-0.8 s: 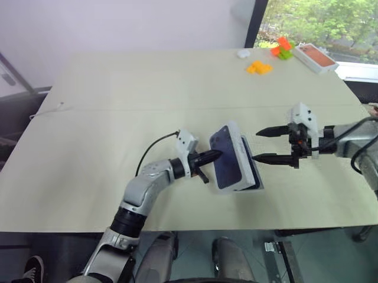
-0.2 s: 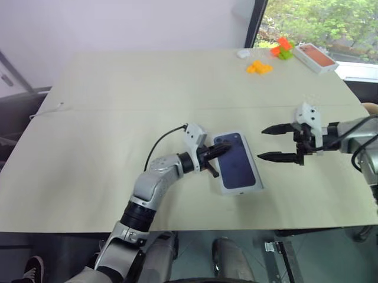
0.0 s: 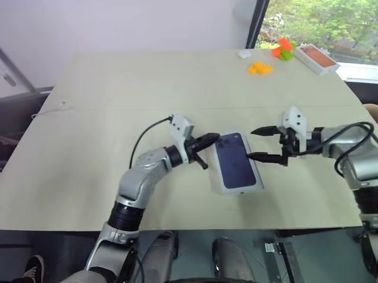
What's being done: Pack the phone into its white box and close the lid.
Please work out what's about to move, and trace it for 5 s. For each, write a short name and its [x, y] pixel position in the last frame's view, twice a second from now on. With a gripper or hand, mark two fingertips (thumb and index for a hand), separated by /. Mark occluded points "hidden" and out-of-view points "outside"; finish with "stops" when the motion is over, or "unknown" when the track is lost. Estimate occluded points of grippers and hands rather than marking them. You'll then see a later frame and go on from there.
white box lid with blue phone picture: [237, 163] [237, 163] [240, 162] [240, 162] [240, 162] [240, 162] [243, 161] [245, 160] stops
black smartphone: hidden hidden hidden hidden hidden hidden hidden [374, 91] [339, 63] [318, 60] [321, 64]
left gripper: [220, 135]/[217, 138] [207, 157]/[205, 160] [216, 159]/[215, 161] [222, 158]/[220, 161] [216, 158]/[214, 160] [217, 161]/[215, 163] [223, 161]/[221, 163] [228, 155]/[226, 157] [227, 153]/[224, 155] [224, 154]/[222, 157] [211, 154]/[209, 157]
right gripper: [250, 133]/[246, 156] [255, 146]/[255, 147] [256, 149]/[256, 151] [258, 152]/[258, 154] [259, 152]/[259, 153] [259, 151]/[259, 152] [260, 151]/[260, 152] [260, 138]/[260, 140] [250, 141]/[250, 143] [247, 146]/[248, 147] [245, 146]/[245, 147]
human hand: outside outside outside outside outside outside outside outside [348, 45]/[324, 64] [343, 42]/[325, 64] [372, 71]/[367, 77]

